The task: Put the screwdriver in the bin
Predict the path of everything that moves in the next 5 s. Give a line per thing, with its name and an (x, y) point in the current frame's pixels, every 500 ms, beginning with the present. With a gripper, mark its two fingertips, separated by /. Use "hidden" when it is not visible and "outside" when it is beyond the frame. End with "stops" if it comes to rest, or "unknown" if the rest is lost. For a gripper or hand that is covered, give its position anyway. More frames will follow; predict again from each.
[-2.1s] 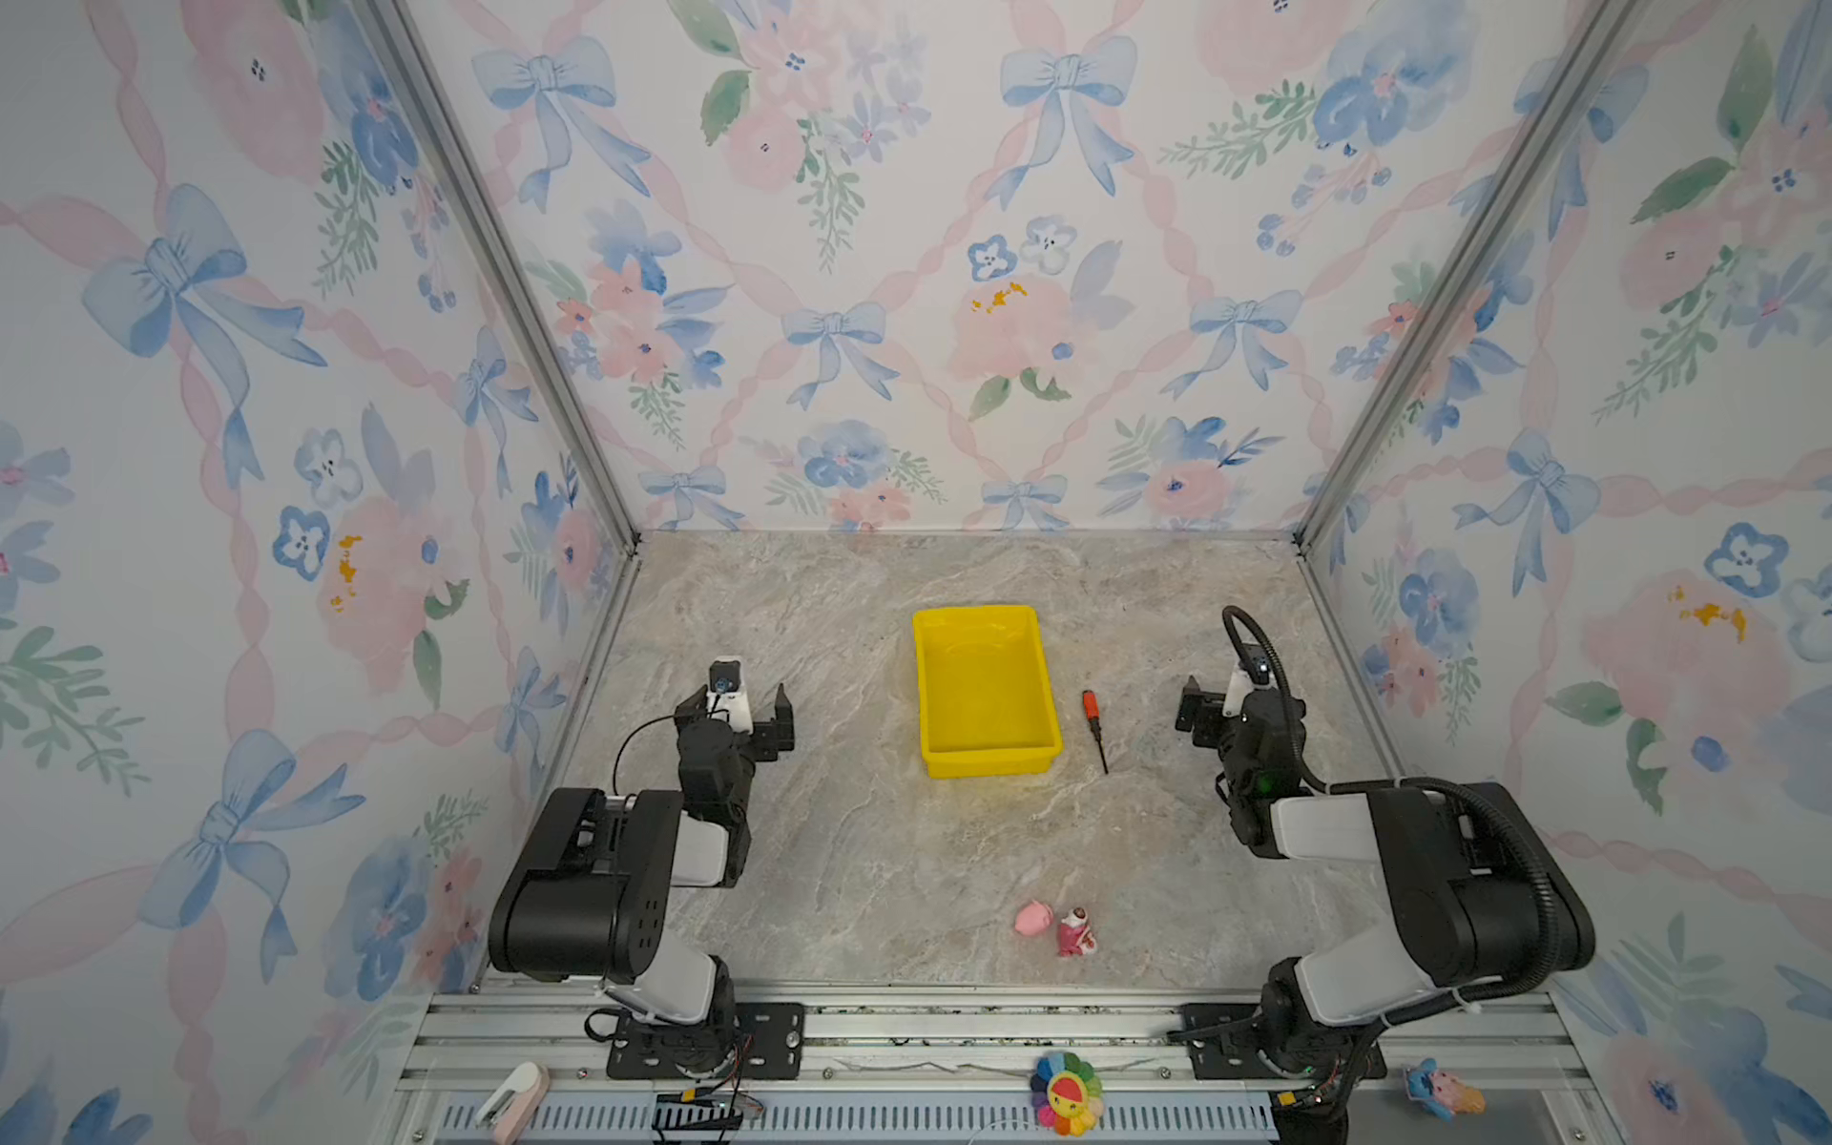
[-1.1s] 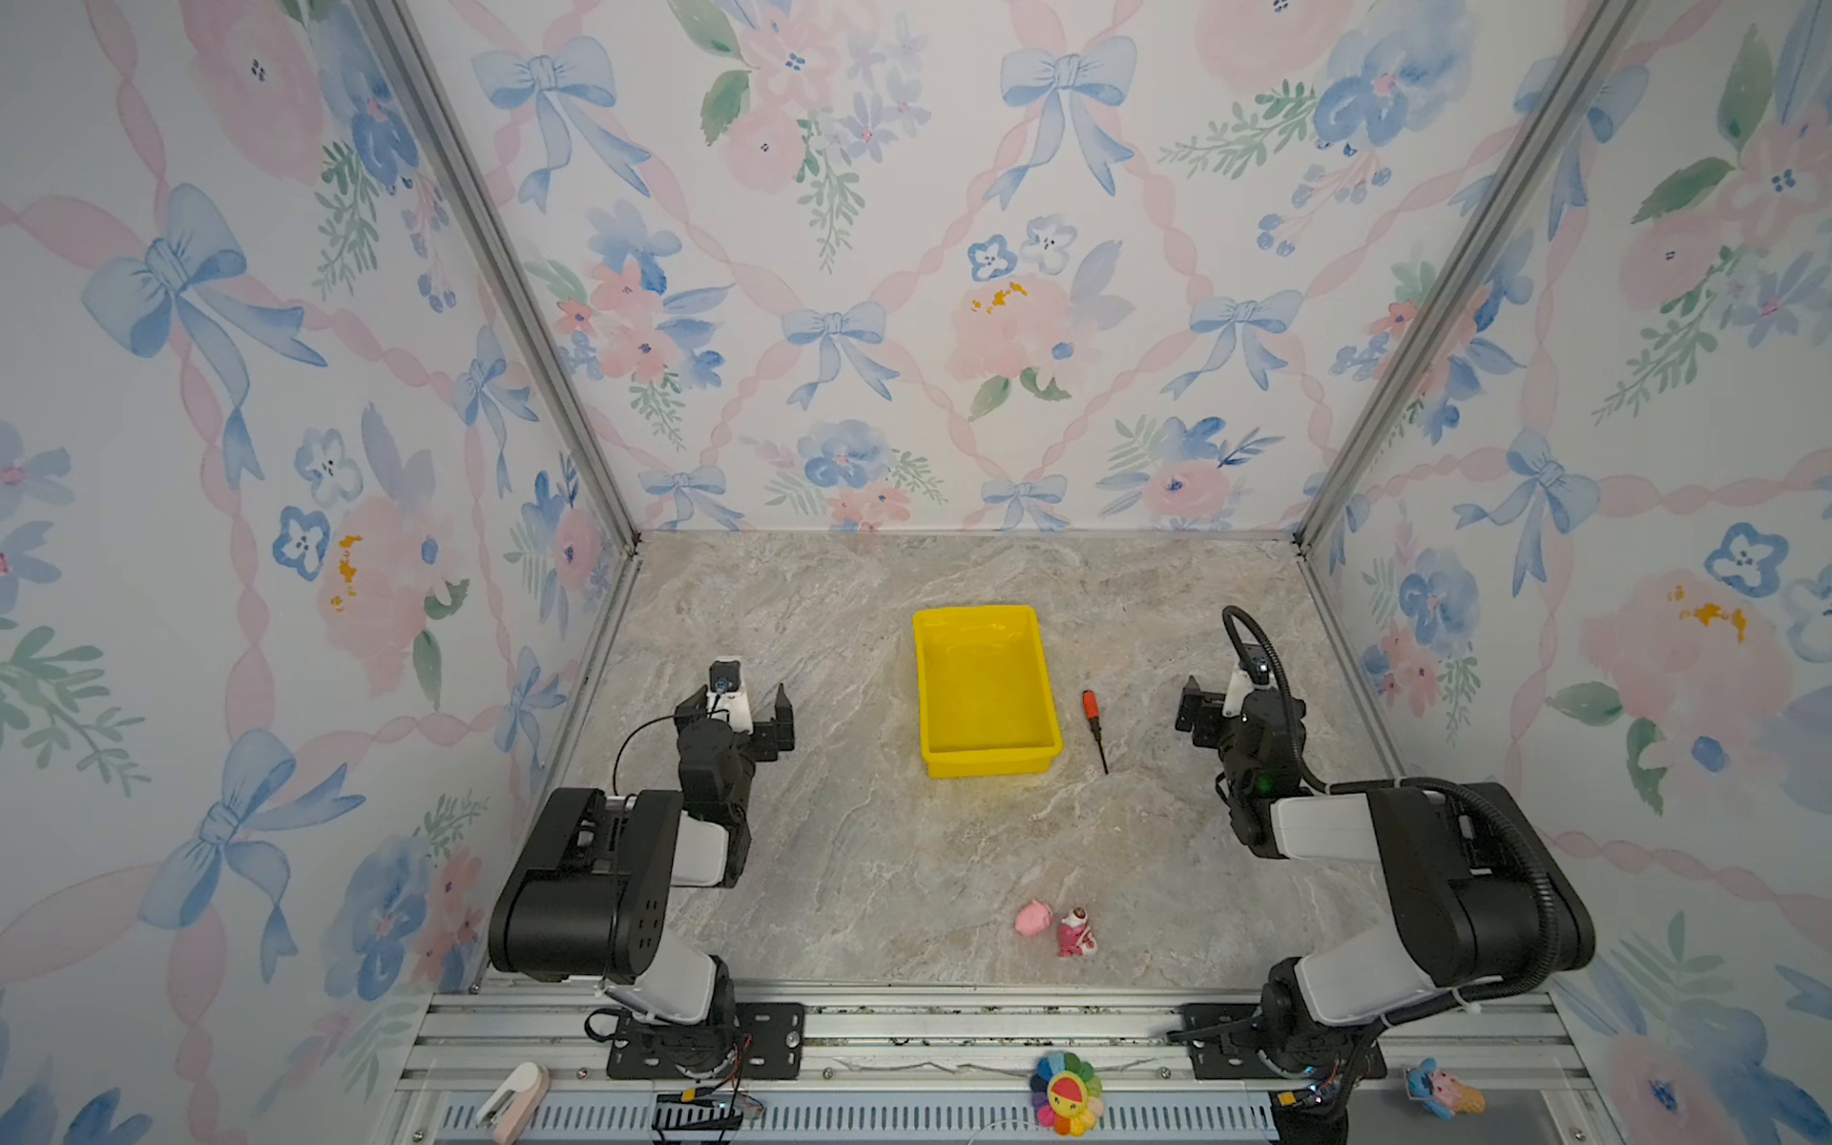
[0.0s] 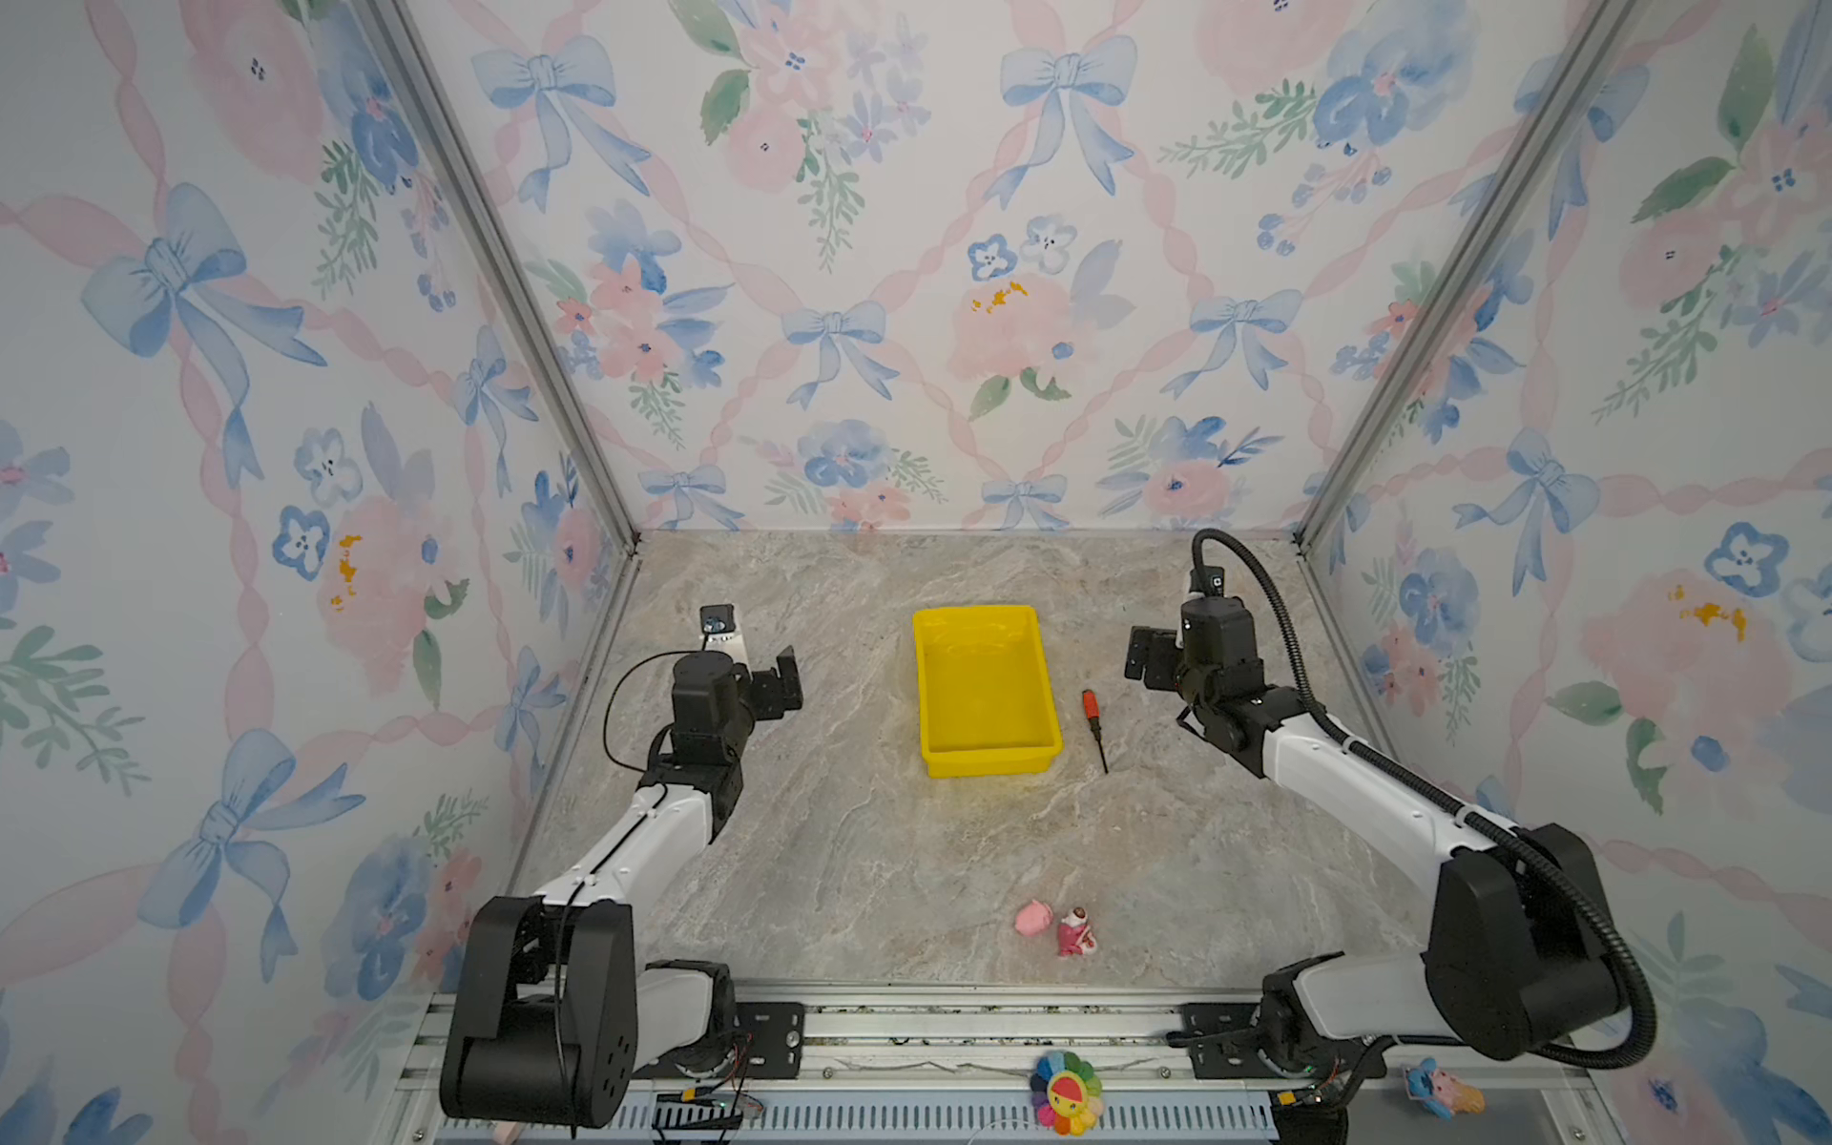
orange-handled screwdriver: (1094, 727) (1094, 727) (1094, 727) (1096, 727) (1100, 729) (1100, 714) (1076, 672) (1027, 651) (982, 656) (973, 677) (966, 686)
left gripper: (719, 650)/(790, 647) (790, 667)/(847, 673) (819, 678)/(873, 687) (818, 680)/(872, 688) (815, 682)/(869, 691) (811, 688)/(866, 696) (812, 696)/(868, 704) (822, 703)/(877, 709) (830, 707)/(887, 713) stops
right gripper: (1134, 641)/(1199, 641) (1096, 690)/(1151, 687) (1081, 710)/(1126, 704) (1083, 709)/(1116, 704) (1088, 709)/(1111, 706) (1087, 693)/(1109, 690) (1064, 649)/(1087, 646) (1015, 629)/(1038, 626) (970, 635)/(993, 633) (961, 657)/(984, 656) (955, 666)/(978, 666)

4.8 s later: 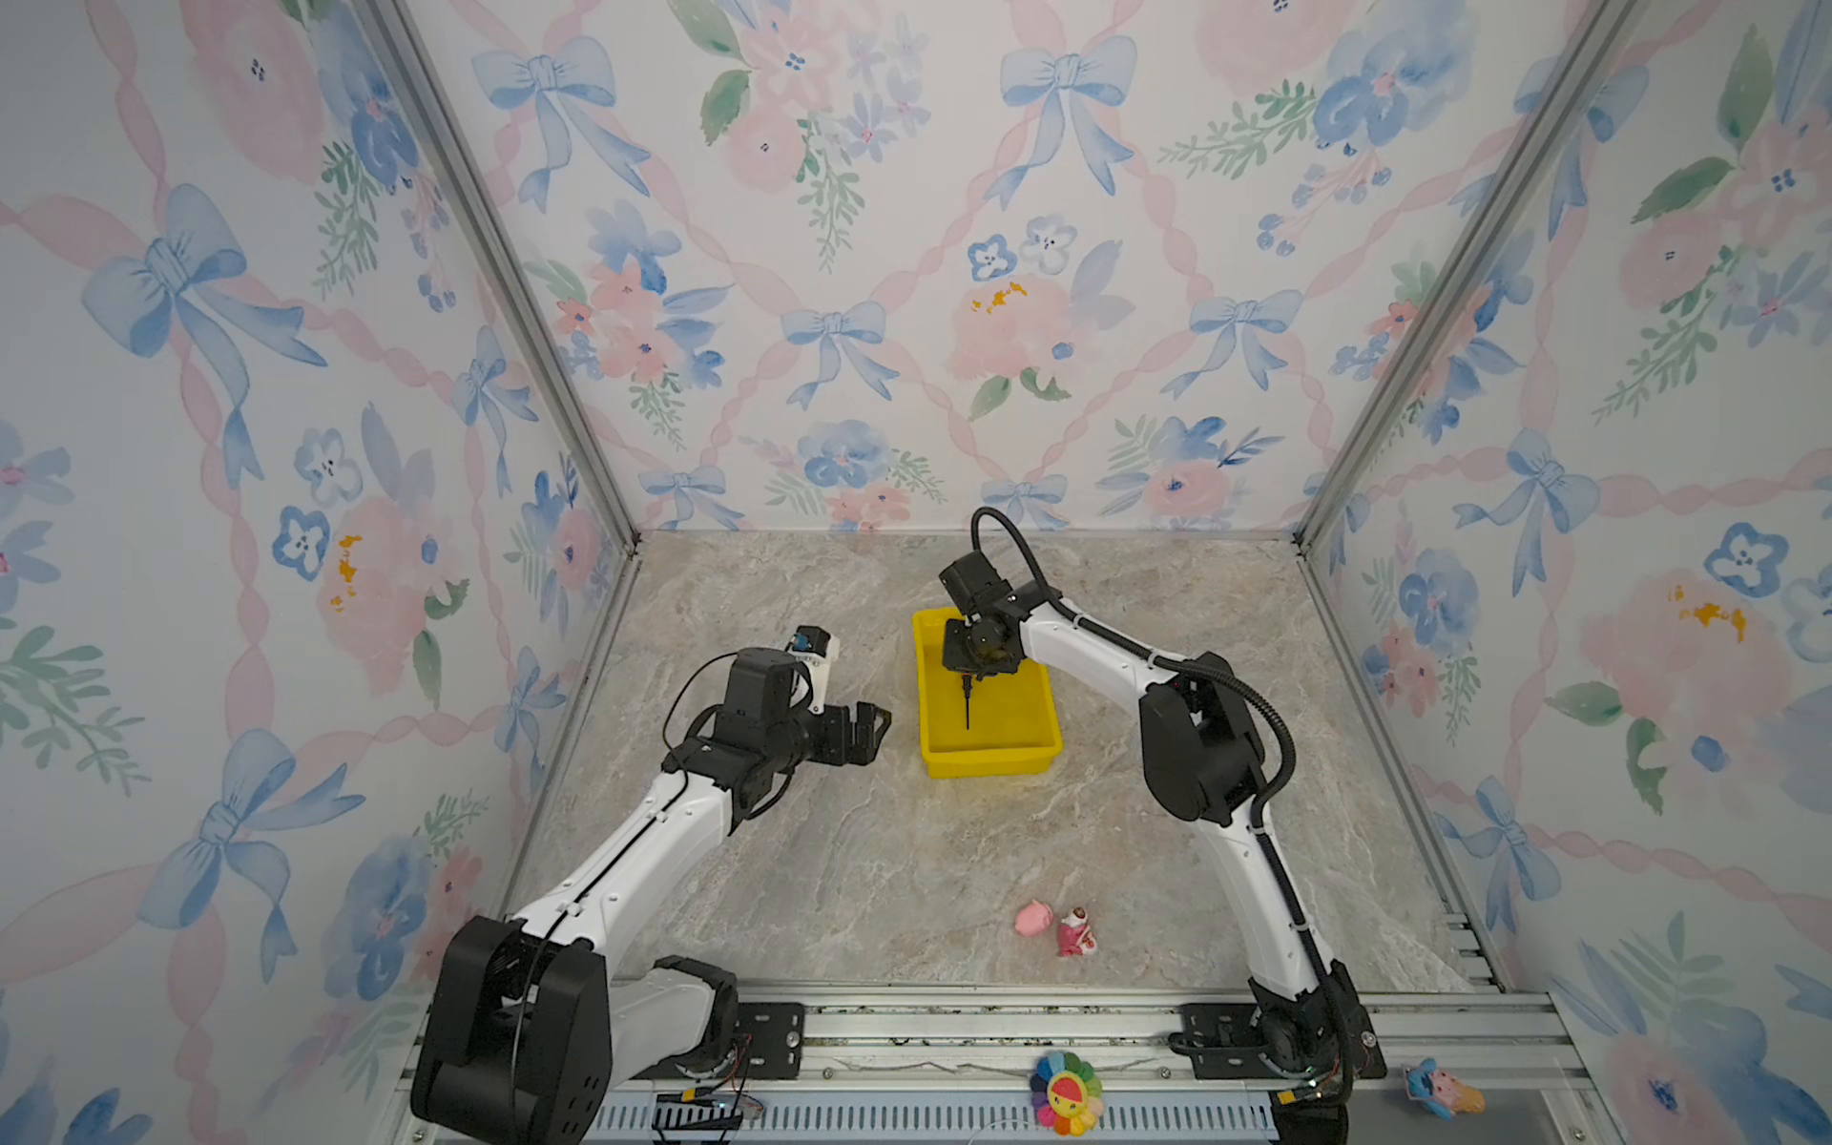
left gripper: (836, 710)/(890, 716) (836, 710)/(890, 716) (825, 699)/(880, 705) (772, 702)/(830, 708) (725, 711)/(789, 712) (702, 708)/(772, 707) (695, 701)/(769, 696) stops
right gripper: (956, 664)/(979, 664) (953, 670)/(976, 670) (961, 655)/(1003, 655) (1053, 634)/(1105, 634) (1198, 687)/(1254, 689) (1211, 712)/(1273, 715) (1201, 686)/(1270, 688) (1194, 681)/(1265, 681) stops

